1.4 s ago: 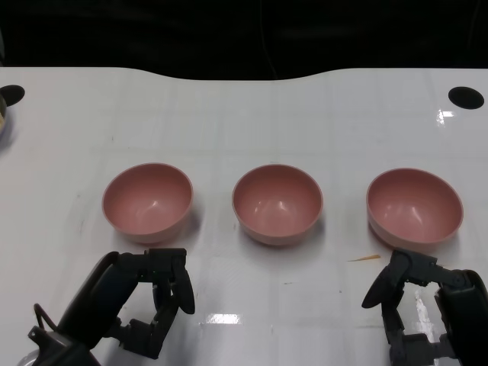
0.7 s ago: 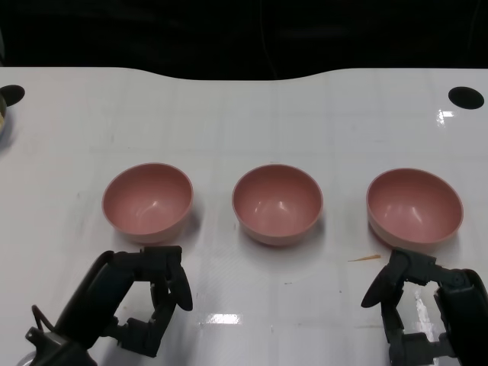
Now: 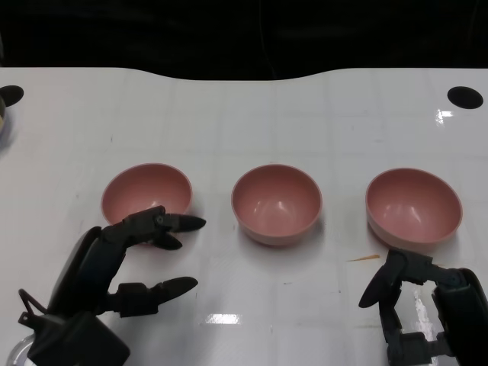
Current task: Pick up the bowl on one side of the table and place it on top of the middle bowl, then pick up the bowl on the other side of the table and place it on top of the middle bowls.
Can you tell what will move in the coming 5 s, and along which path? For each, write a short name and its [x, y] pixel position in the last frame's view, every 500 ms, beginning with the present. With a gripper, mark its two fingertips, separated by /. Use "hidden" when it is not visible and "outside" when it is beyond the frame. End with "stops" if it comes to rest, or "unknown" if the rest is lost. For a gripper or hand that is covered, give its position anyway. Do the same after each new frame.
pink bowl: [148, 203] [148, 203] [148, 203] [151, 198] [158, 185] [173, 153] [237, 132] [273, 156] [280, 199] stops
left gripper: [197, 281]/[206, 222] [182, 268]/[191, 220] [166, 256]/[175, 217] [159, 242]/[169, 213] [165, 229]/[175, 205] [181, 201]/[190, 181] [242, 187]/[246, 159] [268, 209]/[277, 183] [273, 240]/[308, 187] [274, 263]/[307, 182] [271, 290]/[303, 198]
right gripper: [382, 292]/[360, 307] [381, 291]/[358, 305] [380, 290]/[357, 304] [378, 290]/[355, 303] [377, 291]/[353, 304] [376, 291]/[352, 304] [375, 291]/[352, 304] [373, 293]/[349, 306] stops

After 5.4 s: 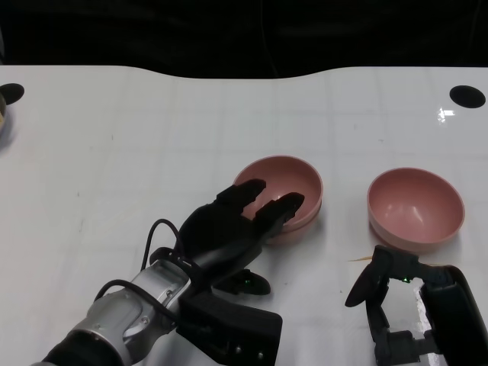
pink bowl: [415, 210] [415, 210] [412, 209] [414, 209] [415, 210] [415, 210] [415, 210] [417, 207] [396, 164] [366, 130] [305, 136]
left gripper: [271, 289]/[304, 197] [274, 244]/[301, 144] [247, 245]/[262, 147] [202, 262]/[225, 231] [170, 275]/[192, 296] [166, 287]/[181, 314] [170, 296]/[184, 318] [172, 301]/[187, 323] [174, 302]/[188, 323] stops
right gripper: [370, 293]/[346, 306] [370, 293]/[346, 305] [370, 293]/[346, 305] [371, 293]/[347, 306] [375, 275]/[353, 254] [387, 268]/[372, 199] [400, 267]/[385, 195] [406, 256]/[386, 214] [380, 216]/[371, 189] [347, 185]/[346, 170] [295, 194]/[293, 178]

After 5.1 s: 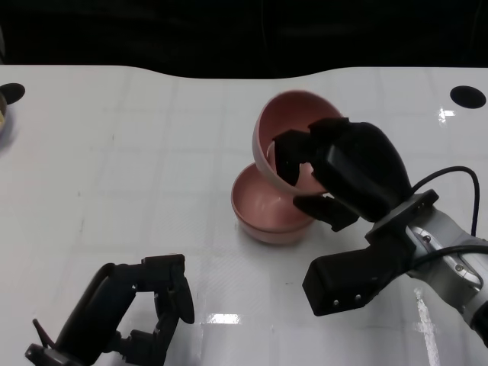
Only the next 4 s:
pink bowl: [300, 143] [273, 188] [272, 191] [273, 189] stops
left gripper: [177, 303]/[192, 323] [184, 307]/[199, 325] [185, 305]/[201, 324] [183, 304]/[198, 323] [181, 303]/[195, 323] [181, 304]/[195, 323] [181, 304]/[195, 323] [178, 302]/[193, 323] [169, 293]/[184, 315]
right gripper: [294, 200]/[291, 185] [287, 225]/[255, 194] [274, 221]/[243, 169] [278, 244]/[246, 187] [281, 267]/[249, 205] [295, 275]/[268, 208] [309, 284]/[288, 210] [346, 293]/[324, 276] [382, 289]/[358, 298]

